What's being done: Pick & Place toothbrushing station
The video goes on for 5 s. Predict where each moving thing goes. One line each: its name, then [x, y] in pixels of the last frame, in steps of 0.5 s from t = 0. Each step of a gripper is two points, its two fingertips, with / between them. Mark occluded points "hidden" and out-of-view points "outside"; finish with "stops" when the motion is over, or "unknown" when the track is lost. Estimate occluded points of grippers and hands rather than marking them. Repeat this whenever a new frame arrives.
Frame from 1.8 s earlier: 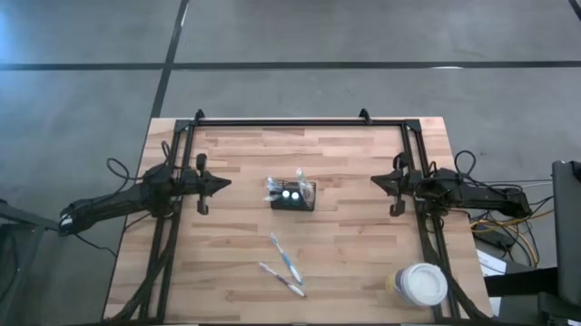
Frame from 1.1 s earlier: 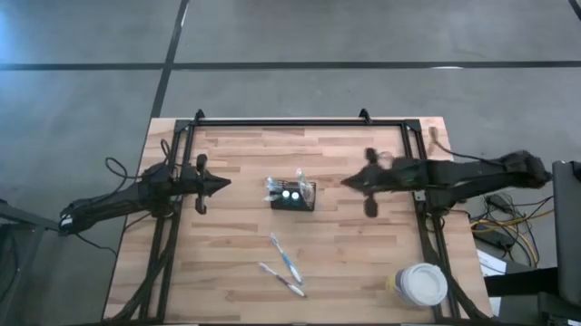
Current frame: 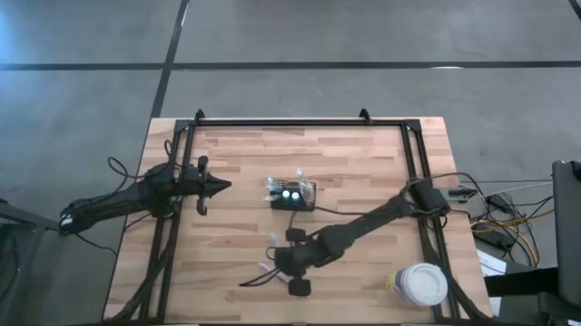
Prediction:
blue and white toothbrush: [287, 259] hidden hidden [285, 236] [298, 230] [308, 224] [298, 214] [284, 203] [276, 197] [273, 196] [264, 194]
robot's left gripper: [231, 184]/[231, 184] [231, 185]/[231, 185] [231, 185]/[231, 185] [231, 186]/[231, 187] [229, 193]/[229, 194] [228, 187]/[225, 198] [250, 177]/[248, 188] [268, 184]/[264, 199] [276, 184]/[269, 205] [276, 190]/[273, 201] [274, 195]/[274, 196]
robot's right gripper: [284, 269]/[284, 267] [287, 267]/[288, 258] [289, 260]/[290, 254] [288, 240]/[288, 240] [297, 229]/[297, 229] [314, 228]/[314, 227] [300, 212]/[300, 212] [287, 201]/[287, 200] [274, 196]/[274, 196] [274, 195]/[274, 194] [273, 200]/[274, 195]

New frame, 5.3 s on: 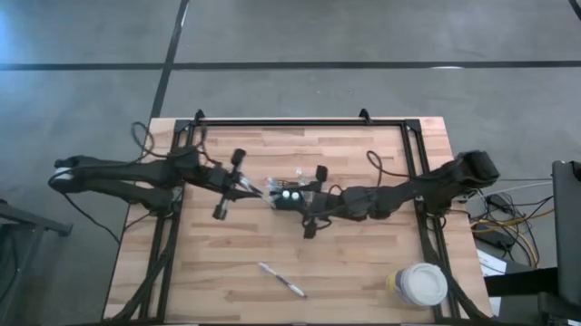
blue and white toothbrush: [257, 192] [218, 181] [219, 183] [220, 181] [235, 171] [262, 167] [279, 174] [279, 177] [280, 181] [281, 186] [278, 189]
robot's left gripper: [260, 191]/[260, 193] [225, 181]/[225, 182] [227, 185]/[227, 186] [226, 184]/[226, 185] [239, 172]/[240, 173] [277, 165]/[277, 166] [286, 169]/[285, 170] [284, 172]/[284, 173] [288, 178]/[287, 180] [288, 175]/[284, 182] [282, 157]/[274, 176]
robot's right gripper: [282, 200]/[285, 188] [340, 191]/[340, 190] [363, 190]/[363, 190] stops

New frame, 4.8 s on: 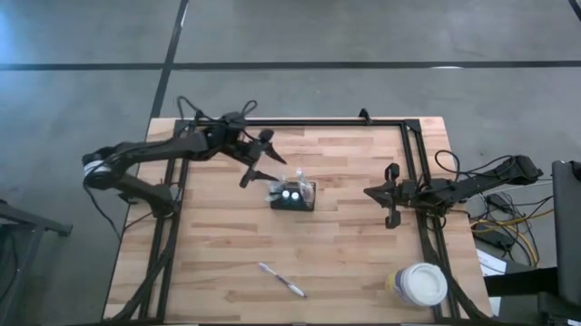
robot's left gripper: [286, 161]/[279, 177] [283, 169]/[280, 176] [291, 173]/[291, 173] [288, 175]/[288, 175] [285, 167]/[285, 167] [229, 159]/[229, 159] [223, 177]/[223, 178] [228, 178]/[228, 179] [229, 184]/[229, 184] [234, 184]/[234, 184] [234, 184]/[234, 185]
robot's right gripper: [364, 191]/[364, 191] [364, 190]/[364, 190] [364, 190]/[364, 190] [364, 191]/[364, 190] [364, 191]/[364, 190] [364, 191]/[364, 190] [364, 189]/[364, 189] [364, 189]/[364, 189] [364, 189]/[364, 189] [364, 183]/[364, 183] [362, 170]/[362, 170]

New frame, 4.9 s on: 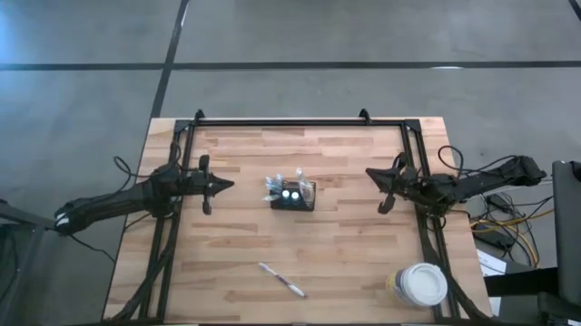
purple and white toothbrush: [282, 280] [282, 280] [282, 280] [282, 279] [282, 279] [285, 274] hidden [272, 247] [291, 225] [301, 210] [296, 205]
robot's right gripper: [366, 171]/[366, 171] [327, 194]/[327, 194] [293, 248]/[293, 247] [275, 278]/[280, 268] [280, 288]/[286, 277] [292, 279]/[295, 271] [290, 270]/[290, 269] [276, 244]/[276, 243] [290, 220]/[289, 219] [298, 204]/[298, 203] [291, 208]/[291, 207]

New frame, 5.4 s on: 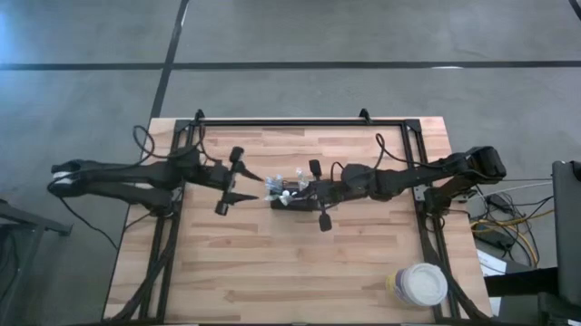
purple and white toothbrush: [293, 197] [290, 194] [289, 193] [285, 191] [271, 185] [258, 180] [245, 175] [234, 172] [222, 169] [275, 163] [317, 159]
robot's left gripper: [259, 178]/[255, 195] [282, 182]/[276, 200] [293, 183]/[287, 201] [287, 188]/[285, 196] [287, 193]/[286, 195] [273, 185]/[272, 186] [248, 170]/[247, 172] [237, 172]/[237, 173] [226, 166]/[226, 167] [268, 140]/[269, 142] [326, 147]/[327, 149]
robot's right gripper: [289, 201]/[289, 200] [287, 196]/[287, 195] [284, 196]/[284, 195] [283, 194]/[283, 194] [283, 195]/[283, 194] [298, 195]/[297, 185] [344, 186]/[344, 186] [373, 183]/[373, 183] stops

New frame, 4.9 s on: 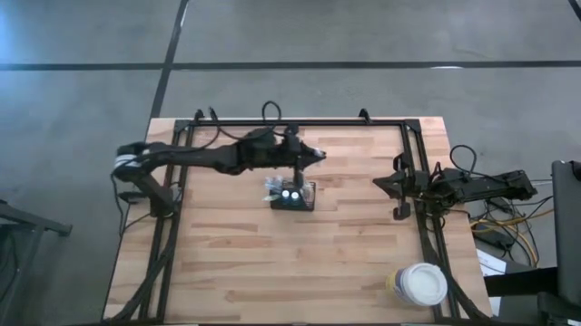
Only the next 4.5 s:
purple and white toothbrush: [318, 158] [316, 166] [314, 174] [313, 178] [312, 178] [312, 178] [311, 179] [309, 182] [307, 187] [307, 190]
robot's left gripper: [321, 148]/[322, 150] [325, 155]/[325, 156] [321, 167]/[321, 169] [319, 170]/[320, 172] [321, 173]/[321, 174] [321, 174]/[321, 176] [319, 174]/[319, 176] [319, 175]/[319, 179] [317, 177]/[317, 181] [317, 172]/[317, 183]

